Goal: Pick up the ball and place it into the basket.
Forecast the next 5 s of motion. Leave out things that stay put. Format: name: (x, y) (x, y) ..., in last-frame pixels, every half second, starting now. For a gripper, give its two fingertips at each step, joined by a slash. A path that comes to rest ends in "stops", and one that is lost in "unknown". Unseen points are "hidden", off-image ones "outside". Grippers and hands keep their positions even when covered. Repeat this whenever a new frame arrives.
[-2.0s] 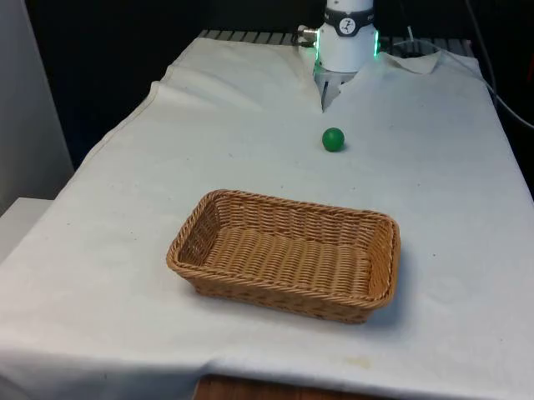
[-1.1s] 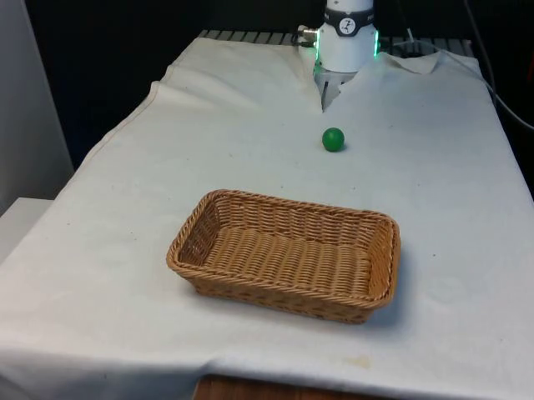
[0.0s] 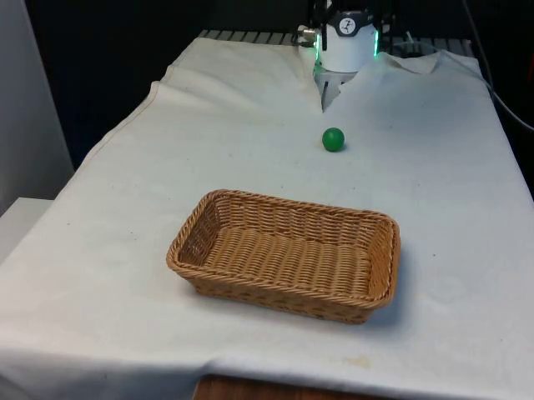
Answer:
green ball: (333, 139) (333, 139) (333, 139) (333, 139) (333, 139) (333, 139) (333, 139) (334, 134) (336, 125) (337, 117) (344, 104)
gripper: (325, 49)/(380, 49) (318, 76)/(371, 76) (312, 98)/(363, 99) (308, 114)/(357, 117) (306, 124)/(355, 128) (305, 130)/(353, 135) (303, 136)/(351, 142) (308, 136)/(350, 141) (316, 132)/(349, 136) (325, 128)/(348, 130) (334, 118)/(354, 118)

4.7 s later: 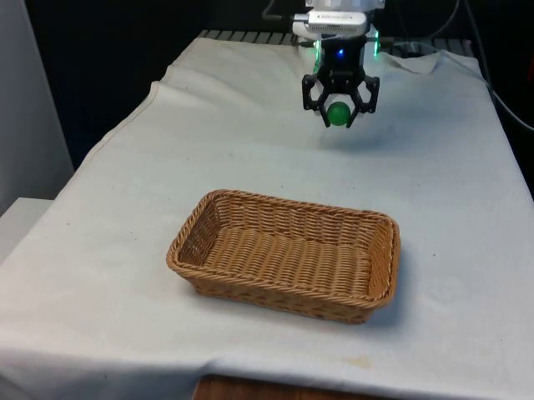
green ball: (338, 113) (348, 97) (355, 89) (357, 92) (354, 105) (348, 123) (342, 141) (312, 180) (288, 214) (285, 232) (290, 240)
gripper: (328, 127)/(348, 127) (337, 112)/(359, 112) (343, 105)/(366, 104) (345, 109)/(369, 108) (341, 123)/(367, 122) (335, 141)/(361, 141) (328, 160)/(355, 159) (298, 197)/(326, 198) (275, 231)/(302, 232) (261, 249)/(303, 250) (249, 257)/(315, 258)

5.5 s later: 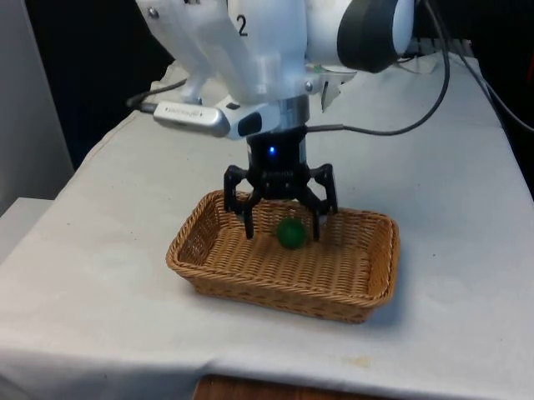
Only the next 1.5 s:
gripper: (249, 238)/(316, 240) (249, 209)/(318, 210) (251, 176)/(320, 175) (254, 146)/(321, 143)

